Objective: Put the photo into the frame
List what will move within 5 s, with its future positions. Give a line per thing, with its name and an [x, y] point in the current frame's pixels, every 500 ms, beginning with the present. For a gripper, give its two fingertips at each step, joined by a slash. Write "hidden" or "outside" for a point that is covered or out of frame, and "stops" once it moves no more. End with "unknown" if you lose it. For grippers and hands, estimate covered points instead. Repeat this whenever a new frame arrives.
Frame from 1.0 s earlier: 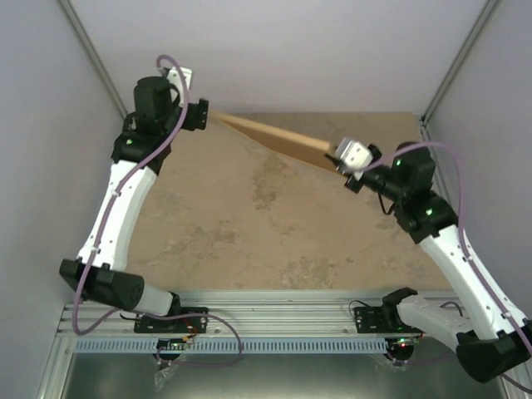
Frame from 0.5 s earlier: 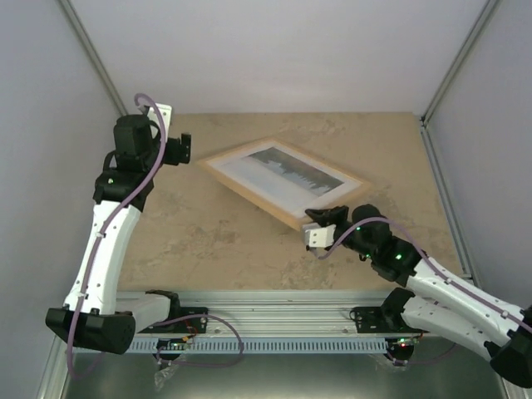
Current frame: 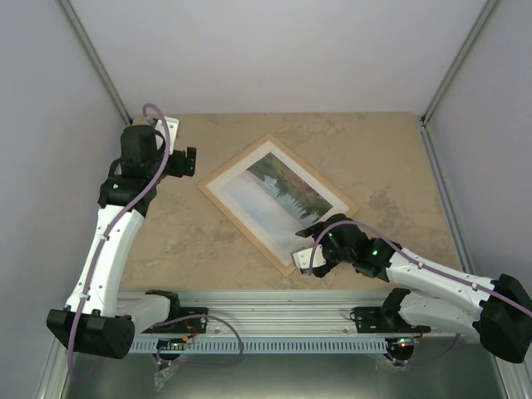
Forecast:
wooden frame with landscape photo: [278, 203] [278, 203] [278, 203] [278, 203] [277, 204] [272, 208] [267, 212] stops
robot's left gripper: [159, 142]/[194, 149] [174, 156]/[206, 163] [195, 192]/[221, 192] [203, 210]/[227, 204] [209, 189]/[231, 182] [253, 153]/[272, 155] [190, 158]/[214, 153] [185, 220]/[210, 206] [193, 235]/[214, 217] [196, 196]/[217, 182] [205, 183]/[227, 173]
robot's right gripper: [305, 262]/[297, 233] [310, 251]/[304, 217] [316, 186]/[325, 166] [314, 180]/[324, 169] [317, 199]/[324, 189] [314, 250]/[315, 238] [317, 177]/[325, 163] [308, 173]/[318, 163] [306, 182]/[314, 173] [325, 213]/[334, 205] [328, 229]/[337, 221]

